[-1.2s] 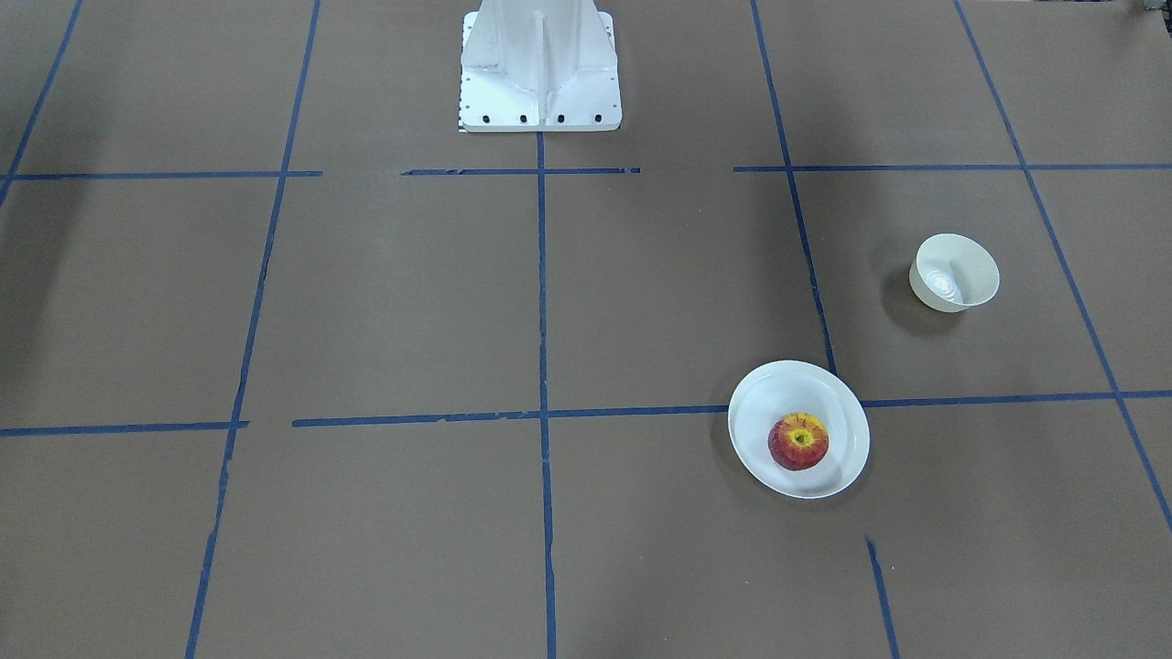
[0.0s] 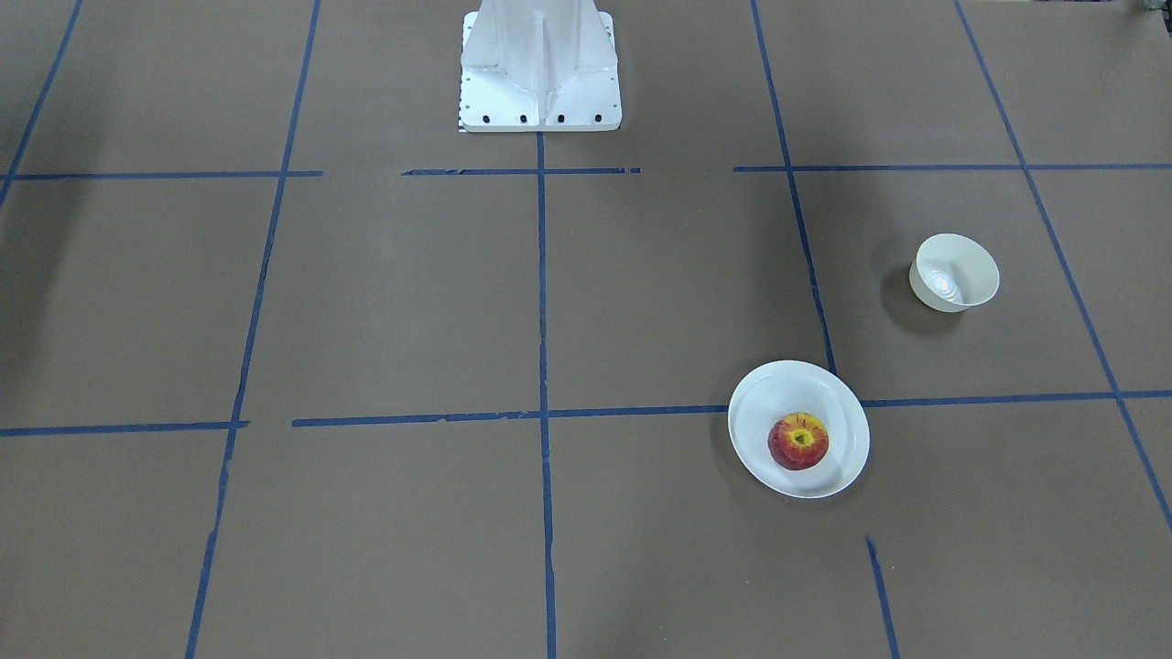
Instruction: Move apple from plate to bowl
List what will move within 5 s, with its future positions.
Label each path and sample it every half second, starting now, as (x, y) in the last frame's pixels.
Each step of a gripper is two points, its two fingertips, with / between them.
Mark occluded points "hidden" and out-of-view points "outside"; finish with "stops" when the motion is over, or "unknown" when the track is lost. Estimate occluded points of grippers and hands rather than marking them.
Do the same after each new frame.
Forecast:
red apple: (798, 441) (798, 441) (798, 441) (798, 441) (798, 441) (798, 441) (804, 442) (840, 424) (889, 396) (945, 339) (1001, 283)
robot's left gripper: outside (1163, 327)/(1082, 321) (970, 385)/(897, 390) (880, 412)/(812, 425) (842, 423)/(778, 435) (833, 426)/(771, 437) (827, 433)/(769, 443) (829, 440)/(781, 449) (905, 390)/(854, 394) (1021, 282)/(965, 279) (1047, 258)/(999, 257)

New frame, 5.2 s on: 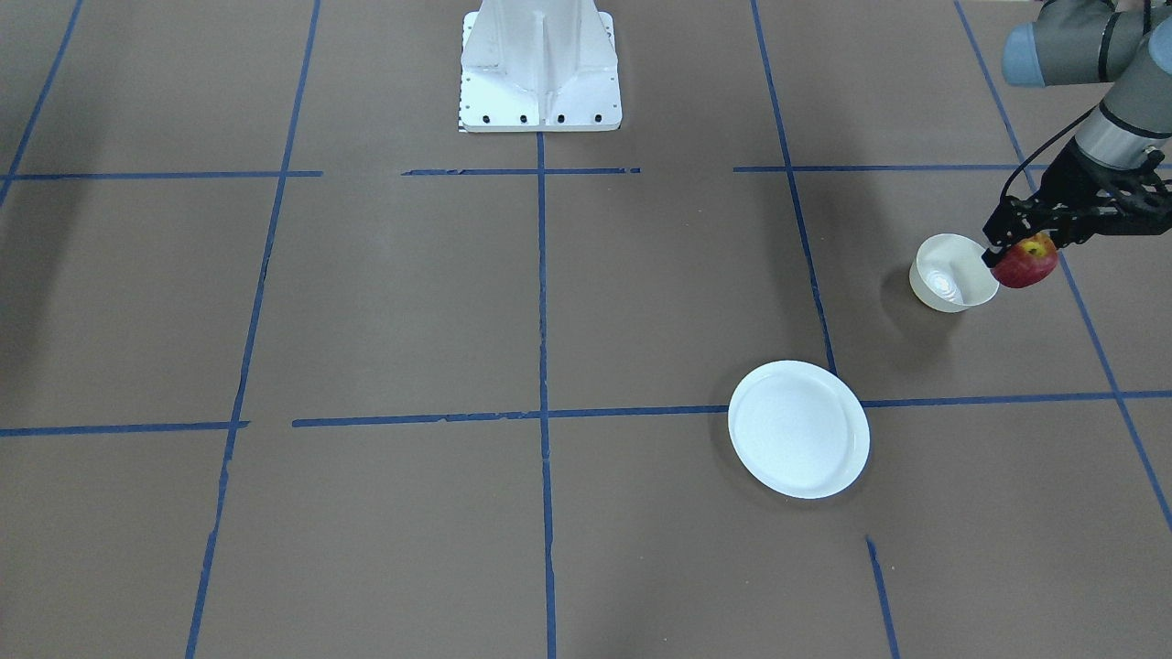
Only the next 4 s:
red apple: (1024, 260) (996, 265) (969, 269) (949, 273) stops
robot's left gripper: (1030, 263)/(986, 263) (983, 263)/(941, 265) (977, 267)/(930, 270) (977, 261)/(923, 259) (1125, 260)/(1055, 253) outside outside stops

